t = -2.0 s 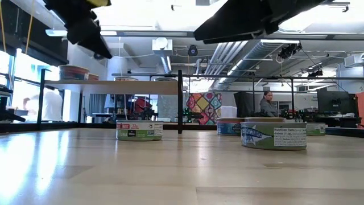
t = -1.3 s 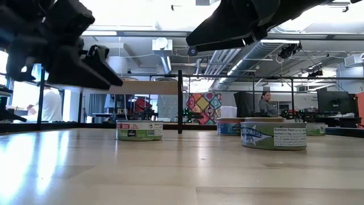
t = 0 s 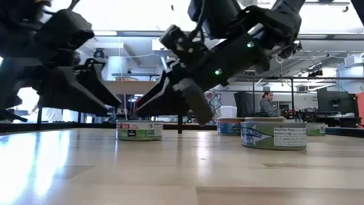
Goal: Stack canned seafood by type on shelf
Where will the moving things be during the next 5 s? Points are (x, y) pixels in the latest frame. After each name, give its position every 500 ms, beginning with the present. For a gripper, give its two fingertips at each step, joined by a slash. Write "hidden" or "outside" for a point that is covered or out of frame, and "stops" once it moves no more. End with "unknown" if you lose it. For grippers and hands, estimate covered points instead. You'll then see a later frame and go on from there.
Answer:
green Bumble Bee tuna can: (139, 130) (142, 128) (145, 125) (145, 123) (145, 122) (144, 120) (144, 116) (143, 114) (143, 87) (142, 58) (130, 55)
robot's left gripper: (120, 106)/(108, 114) (115, 99)/(106, 112) (123, 105)/(112, 124) (140, 112)/(131, 133) (135, 112)/(125, 134) (133, 114)/(124, 135) (135, 118)/(129, 135) (132, 119)/(128, 130) (130, 109)/(128, 120) (138, 46)/(136, 53) (129, 53)/(127, 58)
robot's right gripper: (136, 114)/(137, 107) (142, 126)/(142, 125) (142, 117)/(142, 117) (138, 107)/(138, 107) (138, 106)/(138, 106) (137, 98)/(137, 98) (137, 96)/(137, 96) (135, 80)/(135, 80) (174, 49)/(174, 52) (214, 44)/(215, 45) (217, 42)/(217, 42)

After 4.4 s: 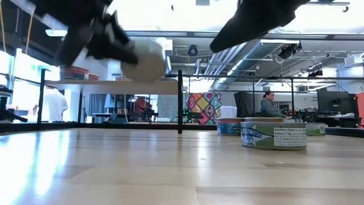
green Bumble Bee tuna can: (143, 60) (135, 49) (117, 69) (115, 74) stops
green albacore tuna can: (274, 136) (274, 136) (274, 136) (274, 136) (274, 136) (274, 136) (274, 136) (273, 136) (271, 136) (270, 136) (257, 135)
robot's left gripper: (140, 55)/(138, 62) (135, 44)/(133, 50) (116, 66)/(113, 71) (115, 70)/(112, 76) (115, 69)/(111, 78) (112, 54)/(112, 59) (149, 14)/(146, 8) (165, 18)/(159, 12) (188, 50)/(184, 48) (196, 66)/(193, 66) (192, 72)/(185, 81)
robot's right gripper: (211, 49)/(212, 50) (217, 41)/(217, 42) (217, 42)/(217, 43) (217, 42)/(217, 43) (217, 42)/(217, 43) (217, 42)/(217, 43) (222, 40)/(222, 41) (276, 70)/(274, 70) (341, 88)/(332, 86) (275, 131)/(265, 121) (261, 131)/(261, 131)

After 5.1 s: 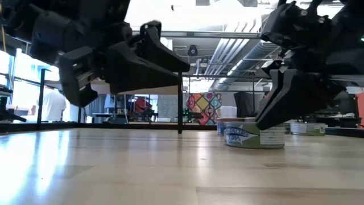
green albacore tuna can: (254, 135) (234, 124) (214, 116) (204, 111) (195, 108) (172, 55) (150, 35) (150, 54) (153, 67) (157, 71) (159, 74)
robot's left gripper: (190, 70)/(181, 82) (190, 79)/(174, 102) (195, 98)/(188, 123) (198, 103)/(193, 123) (188, 101)/(186, 112) (166, 49)/(166, 57) (141, 21)/(143, 29) (150, 53)/(149, 59) (152, 66)/(150, 72) (156, 65)/(153, 75) (160, 61)/(158, 73)
robot's right gripper: (258, 129)/(258, 129) (229, 108)/(229, 108) (204, 93)/(204, 93) (198, 88)/(198, 88) (194, 64)/(194, 64) (224, 8)/(224, 8) (230, 5)/(230, 5) (228, 8)/(228, 8) stops

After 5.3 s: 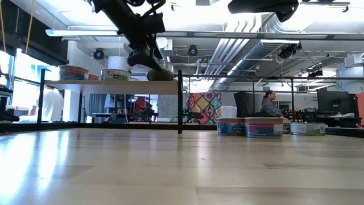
robot's left gripper: (161, 59)/(160, 70) (159, 62)/(158, 72) (162, 51)/(163, 58) (167, 61)/(168, 61) (164, 80)/(164, 80) (166, 79)/(166, 79) (166, 70)/(166, 70) (152, 73)/(152, 73) (159, 74)/(159, 74) (164, 73)/(164, 73) (165, 65)/(165, 65)

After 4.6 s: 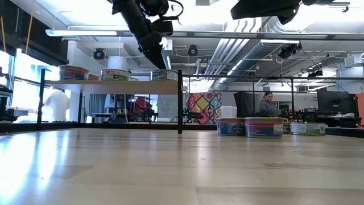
green Bumble Bee tuna can: hidden hidden hidden hidden hidden hidden hidden hidden (363, 138) (334, 137) (298, 136)
robot's left gripper: (164, 73)/(164, 73) (164, 61)/(164, 61) (161, 41)/(161, 41) (150, 2)/(150, 2) (160, 20)/(160, 20) (162, 28)/(162, 28) (163, 27)/(163, 27) (164, 29)/(164, 29) (163, 31)/(163, 31) (165, 43)/(165, 43) (168, 50)/(168, 50)
robot's right gripper: (231, 16)/(231, 16) (231, 16)/(231, 16) (247, 39)/(247, 39) (279, 68)/(279, 68) outside outside outside outside outside (343, 131)/(343, 131) (221, 111)/(221, 111)

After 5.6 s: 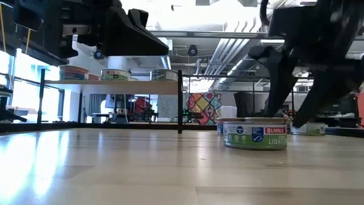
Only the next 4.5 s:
green Bumble Bee tuna can: (255, 136) (242, 136) (230, 136) (217, 136) (212, 136) (207, 135) (202, 134) (198, 130) (193, 126) (192, 125)
robot's left gripper: (169, 52)/(169, 52) (172, 56)/(172, 56) (172, 56)/(172, 56) (171, 55)/(171, 55) (163, 85)/(159, 89) (176, 89)/(162, 106) (176, 89)/(162, 106) (175, 88)/(159, 108) (175, 91)/(161, 111) (178, 110)/(167, 131)
robot's right gripper: (292, 127)/(271, 117) (251, 97)/(241, 94) (288, 132)/(273, 125) (234, 131)/(233, 131) (209, 122)/(209, 122) (218, 122)/(215, 120) (223, 136)/(213, 127) (201, 138)/(201, 138) (196, 114)/(196, 114) (190, 108)/(190, 108)

